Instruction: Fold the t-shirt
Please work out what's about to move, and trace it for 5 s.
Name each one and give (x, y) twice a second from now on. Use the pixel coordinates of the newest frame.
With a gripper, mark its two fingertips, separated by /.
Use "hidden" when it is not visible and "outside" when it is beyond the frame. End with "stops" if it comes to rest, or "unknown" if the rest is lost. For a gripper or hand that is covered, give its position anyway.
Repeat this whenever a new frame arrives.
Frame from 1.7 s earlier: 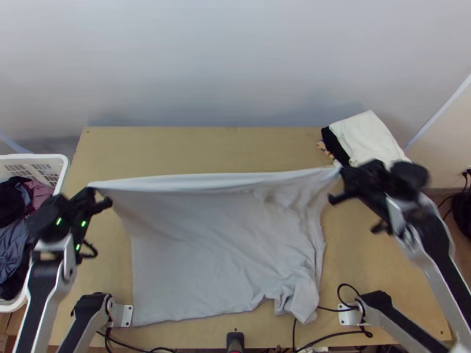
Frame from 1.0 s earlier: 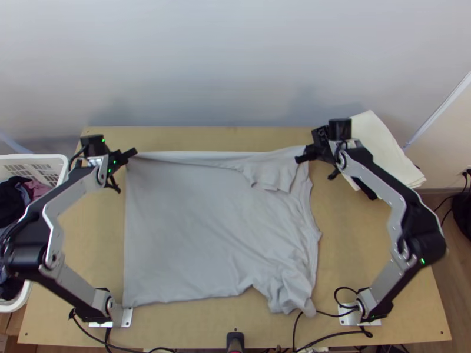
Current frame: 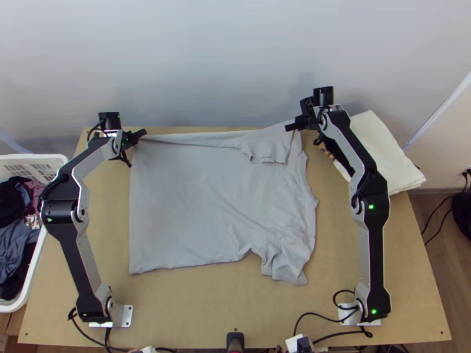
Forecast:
light grey t-shirt: (222, 199) (222, 203) (222, 207) (223, 211) stops
robot's left gripper: (128, 138)/(135, 135) (122, 148)/(143, 138) (114, 153)/(137, 143) (113, 173)/(137, 163) (118, 182)/(134, 175) (126, 189)/(126, 189) (118, 189)/(118, 189) (116, 196)/(116, 196) (115, 200)/(115, 200) (115, 203)/(115, 203) (115, 206)/(115, 206)
robot's right gripper: (299, 118)/(299, 118) (299, 127)/(299, 127) (304, 133)/(304, 133) (308, 148)/(308, 148) (308, 165)/(308, 165) (307, 172)/(307, 172) (322, 167)/(322, 167) (340, 199)/(340, 199) (328, 240)/(328, 240) (317, 249)/(317, 249) (314, 242)/(314, 242)

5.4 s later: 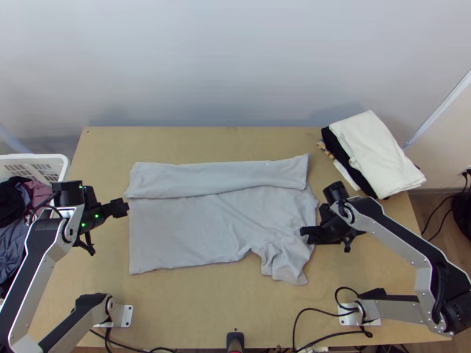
light grey t-shirt: (223, 213) (223, 213) (223, 213) (223, 213) (223, 213) (224, 213) (224, 208) (224, 203) (224, 197) (223, 191) (222, 186)
robot's left gripper: (115, 206)/(115, 206) (117, 222)/(117, 222) (124, 263)/(124, 263) (128, 269)/(128, 269) (135, 272)/(135, 272) (128, 268)/(128, 268) (126, 264)/(126, 264) (126, 231)/(126, 231) (123, 212)/(123, 212) (123, 189)/(123, 189) (127, 168)/(127, 168)
robot's right gripper: (312, 241)/(312, 241) (311, 242)/(311, 242) (310, 242)/(310, 242) (310, 242)/(310, 242) (311, 242)/(311, 242) (319, 240)/(319, 240) (323, 236)/(323, 236) (321, 224)/(321, 224) (323, 198)/(323, 198) (319, 176)/(319, 176) (310, 153)/(310, 153)

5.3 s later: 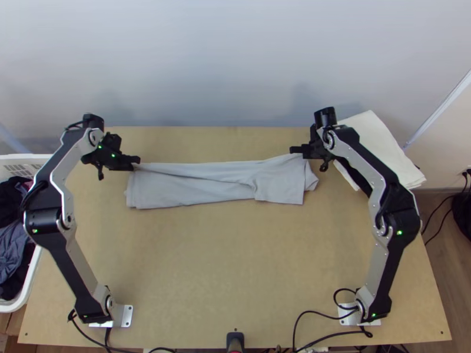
light grey t-shirt: (222, 182) (222, 182) (222, 182) (222, 182) (222, 182) (198, 186) (175, 189) (168, 189) (185, 183) (197, 182) (204, 180)
robot's left gripper: (133, 167)/(133, 167) (133, 171)/(133, 171) (118, 164)/(118, 164) (128, 180)/(128, 180) (133, 185)/(133, 185) (152, 183)/(152, 183) (129, 191)/(129, 191) (84, 190)/(84, 190) (155, 172)/(155, 172) (190, 164)/(190, 164) (215, 168)/(215, 168)
robot's right gripper: (306, 152)/(306, 152) (308, 154)/(308, 154) (330, 124)/(330, 124) (336, 129)/(336, 129) (337, 129)/(337, 129) (337, 128)/(337, 128) (342, 131)/(342, 131) (339, 140)/(339, 140) (336, 145)/(336, 145) (337, 151)/(337, 151) (335, 154)/(335, 154)

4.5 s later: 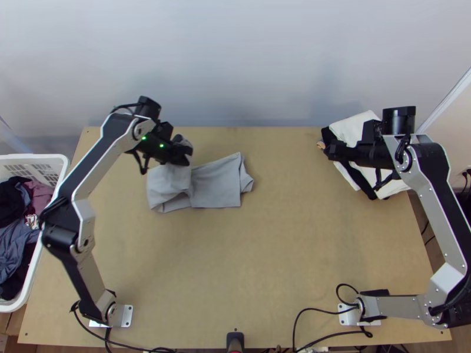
light grey t-shirt: (197, 182) (204, 180) (207, 179) (207, 179) (207, 179) (207, 179) (207, 179) (207, 179) (215, 169) (229, 152) (268, 121)
robot's left gripper: (190, 164)/(190, 164) (215, 168)/(215, 168) (242, 150)/(242, 150) (163, 104)/(163, 104) (118, 99)/(118, 99) (116, 102)/(116, 102) (111, 104)/(111, 104) (106, 104)/(106, 104) (100, 104)/(100, 104) (96, 104)/(96, 104) (94, 103)/(94, 103)
robot's right gripper: (337, 151)/(337, 151) (335, 154)/(335, 154) (305, 172)/(305, 172) (253, 155)/(253, 155) (241, 162)/(241, 162) (245, 164)/(245, 164) (248, 166)/(248, 166) (238, 170)/(238, 170) (226, 174)/(226, 174) (226, 172)/(226, 172) (270, 103)/(270, 103)

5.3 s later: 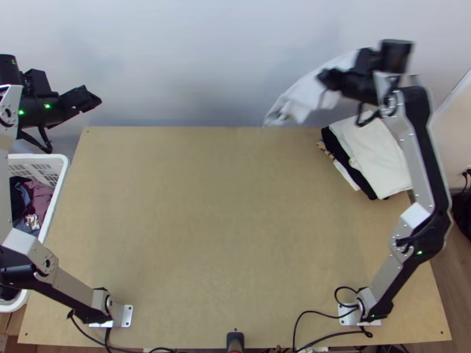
light grey t-shirt: (315, 90) (362, 82) (374, 85) (376, 107) (377, 128) (380, 143) (384, 147) stops
robot's left gripper: (92, 104)/(92, 104) (89, 103)/(89, 103) (90, 103)/(90, 103) (91, 103)/(91, 103) (97, 103)/(97, 103) (102, 103)/(102, 103) (101, 104)/(101, 104) (86, 105)/(86, 105) (79, 105)/(79, 105) outside outside
robot's right gripper: (321, 72)/(321, 72) (375, 62)/(375, 62) (386, 67)/(386, 67) (389, 90)/(389, 90) (413, 115)/(413, 115) (398, 148)/(398, 148) (452, 133)/(452, 133) (411, 145)/(411, 145) (424, 127)/(424, 127) outside outside

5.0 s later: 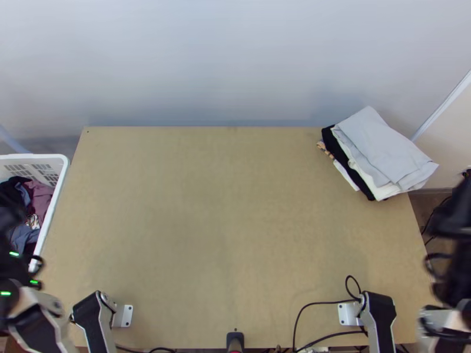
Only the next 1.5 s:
robot's left gripper: outside (58, 209)/(58, 209) (111, 211)/(111, 211) (111, 211)/(111, 211)
robot's right gripper: outside (389, 203)/(389, 203) (370, 211)/(370, 211) (370, 211)/(370, 211)

